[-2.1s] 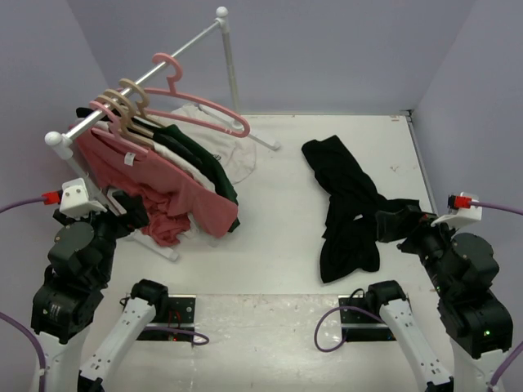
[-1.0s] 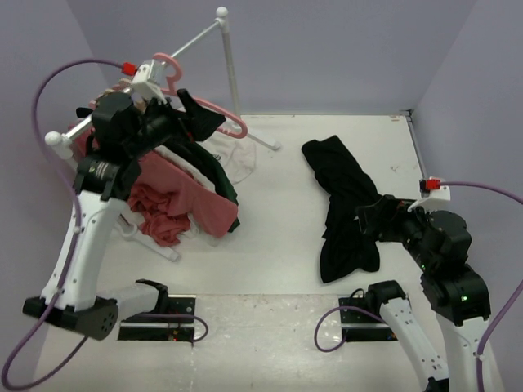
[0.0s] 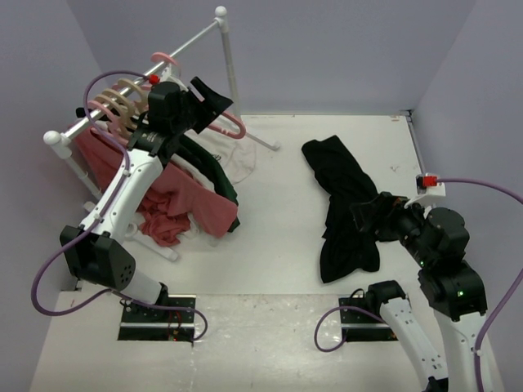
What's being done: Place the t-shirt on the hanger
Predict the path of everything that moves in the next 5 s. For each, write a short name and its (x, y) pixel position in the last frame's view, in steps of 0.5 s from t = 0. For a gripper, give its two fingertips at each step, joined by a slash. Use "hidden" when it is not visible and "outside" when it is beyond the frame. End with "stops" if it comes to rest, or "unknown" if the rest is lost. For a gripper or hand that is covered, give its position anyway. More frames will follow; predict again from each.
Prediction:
pink plastic hanger: (180, 100) (182, 97) (178, 96) (174, 99) (168, 97) (175, 85) (189, 82) (205, 93) (218, 114) (266, 137) (280, 166)
robot's left gripper: (216, 115)/(230, 102) (219, 109)/(228, 100) (215, 109)/(228, 95) (207, 117)/(227, 97) (206, 123)/(217, 114) (209, 120)/(212, 118) (214, 114)/(215, 113) (223, 122)/(224, 122) (230, 154)/(231, 154) (254, 176)/(254, 176) (265, 203)/(266, 203)
robot's right gripper: (352, 204)/(381, 206) (351, 205)/(379, 207) (350, 205)/(379, 207) (349, 206)/(376, 207) (348, 206)/(375, 206) (347, 207)/(374, 206) (346, 207)/(373, 206) (346, 207)/(373, 206) (345, 204)/(372, 204) (338, 191)/(364, 198) (351, 184)/(374, 196)

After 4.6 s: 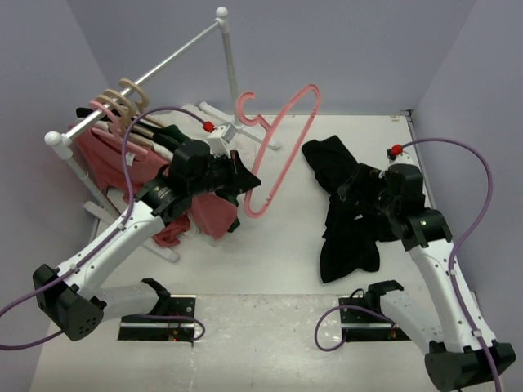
pink plastic hanger: (276, 145) (282, 173) (282, 194) (275, 197) (272, 194) (271, 195) (267, 191) (260, 186) (258, 186) (260, 188) (267, 187)
robot's left gripper: (258, 181)/(259, 181) (264, 204)/(265, 204) (251, 210)/(252, 210) (246, 213)/(247, 214) (244, 208)/(244, 208) (243, 208)/(244, 209) (240, 205)/(241, 206) (228, 195)/(229, 196) (233, 201)/(234, 201) stops
robot's right gripper: (340, 189)/(366, 198) (352, 186)/(374, 199) (348, 206)/(364, 217) (345, 212)/(356, 220) (340, 211)/(355, 219) (337, 206)/(353, 214) (310, 195)/(326, 199) (285, 199)/(302, 202) (320, 193)/(338, 197) (342, 201)/(352, 203) (344, 199)/(345, 199)

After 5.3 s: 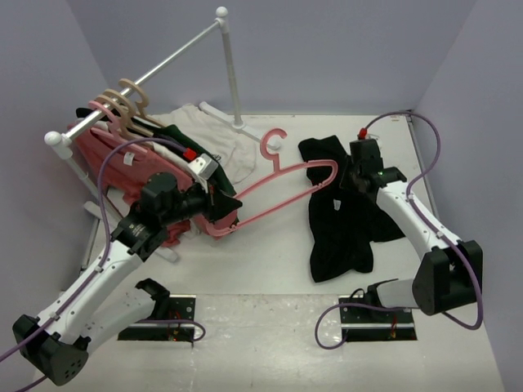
pink plastic hanger: (275, 186) (282, 200) (279, 198) (279, 194) (290, 189) (295, 181) (296, 168) (293, 167) (295, 164) (291, 163) (291, 167)
black t-shirt: (349, 210) (350, 210) (350, 210) (350, 210) (350, 210) (350, 208) (346, 204) (338, 204) (332, 203) stops
robot's left gripper: (241, 202)/(241, 203) (248, 215)/(249, 215) (245, 212)/(246, 212) (245, 208)/(246, 209) (258, 208)/(259, 209) (264, 204)/(264, 205) (263, 186)/(263, 186) (260, 189)/(261, 190) (268, 180)/(268, 181) (259, 182)/(260, 183) (255, 189)/(256, 189)
robot's right gripper: (346, 184)/(347, 184) (347, 172)/(347, 172) (349, 173)/(349, 174) (349, 174)/(349, 174) (340, 176)/(340, 176) (335, 148)/(335, 148) (310, 140)/(311, 140) (312, 158)/(312, 158) (277, 179)/(277, 179) (282, 189)/(287, 189) (335, 161)/(349, 164)

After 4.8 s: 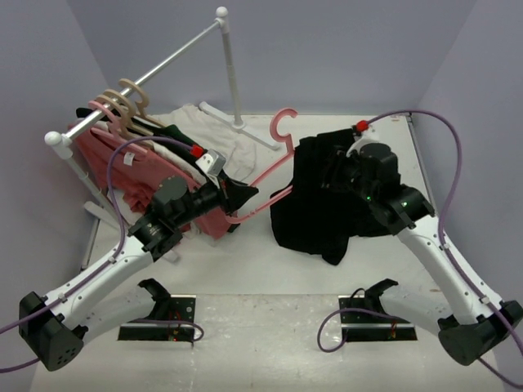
pink plastic hanger: (292, 166) (291, 170) (288, 168) (284, 164) (284, 164) (291, 161) (297, 161) stops
robot's right gripper: (315, 170)/(326, 172) (348, 152)/(371, 159) (351, 163)/(364, 167) (338, 157)/(350, 156) (342, 157)/(342, 157) (325, 189)/(325, 189) (332, 177)/(341, 178) (313, 168)/(326, 164) (317, 159)/(327, 158) (309, 159)/(323, 158) (316, 158)/(316, 158)

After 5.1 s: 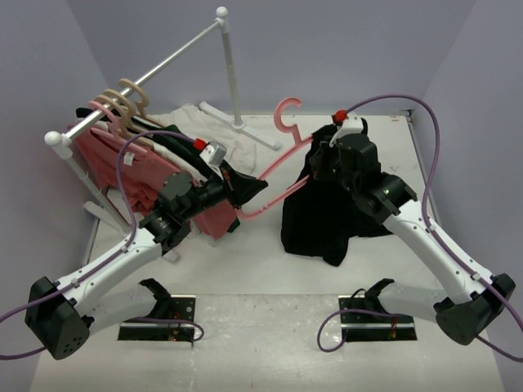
pink plastic hanger: (299, 157) (302, 157) (307, 170) (305, 176) (309, 187) (313, 189) (317, 187) (322, 177) (325, 174) (329, 175) (332, 176)
black t-shirt: (336, 194) (339, 189) (344, 196) (342, 202) (344, 210) (345, 214) (343, 220) (344, 218) (343, 217) (338, 215) (334, 213)
robot's left gripper: (266, 181)/(266, 182) (265, 181)/(266, 181) (262, 196)/(262, 196) (258, 200)/(259, 201) (258, 206)/(258, 207) (260, 202)/(260, 203) (247, 166)/(260, 188) (203, 143)/(224, 159) (265, 185)/(279, 187) (293, 202)/(301, 202) (287, 189)/(287, 189)
robot's right gripper: (311, 159)/(311, 159) (322, 159)/(335, 156) (340, 163)/(365, 135) (307, 169)/(317, 144) (313, 181)/(316, 169) (315, 183)/(316, 176) (316, 186)/(316, 183) (325, 174)/(326, 171) (332, 171)/(333, 169) (329, 167)/(330, 165) (331, 166)/(332, 163)

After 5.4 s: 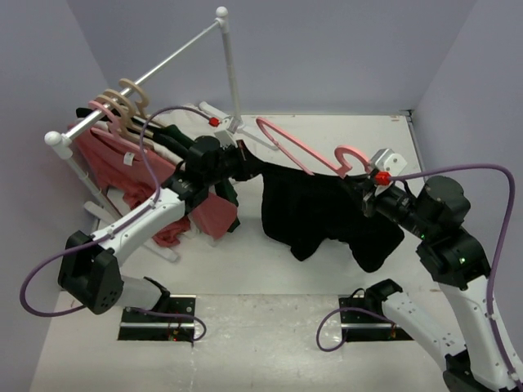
pink plastic hanger: (334, 177) (343, 183) (337, 181) (321, 178) (324, 177) (321, 177) (320, 177) (321, 178) (319, 178) (316, 178) (312, 178)
black t-shirt: (330, 211) (326, 206) (328, 205) (322, 207) (323, 205) (318, 205) (316, 205) (317, 206) (315, 208) (311, 210) (308, 213)
robot's left gripper: (266, 165)/(266, 165) (264, 135)/(264, 135) (263, 118)/(263, 118) (295, 143)/(295, 143) (294, 140)/(294, 140) (308, 140)/(308, 140) (312, 145)/(312, 145) (305, 145)/(312, 156) (314, 126)/(317, 149) (319, 169)/(318, 170) (321, 158)/(321, 158)
robot's right gripper: (341, 179)/(342, 177) (351, 186)/(353, 184) (347, 183)/(349, 181) (325, 179)/(327, 177) (329, 176)/(331, 174) (325, 180)/(327, 178) (320, 175)/(321, 173) (324, 178)/(325, 176) (323, 184)/(324, 182) (316, 196)/(317, 194) (318, 197)/(330, 177)

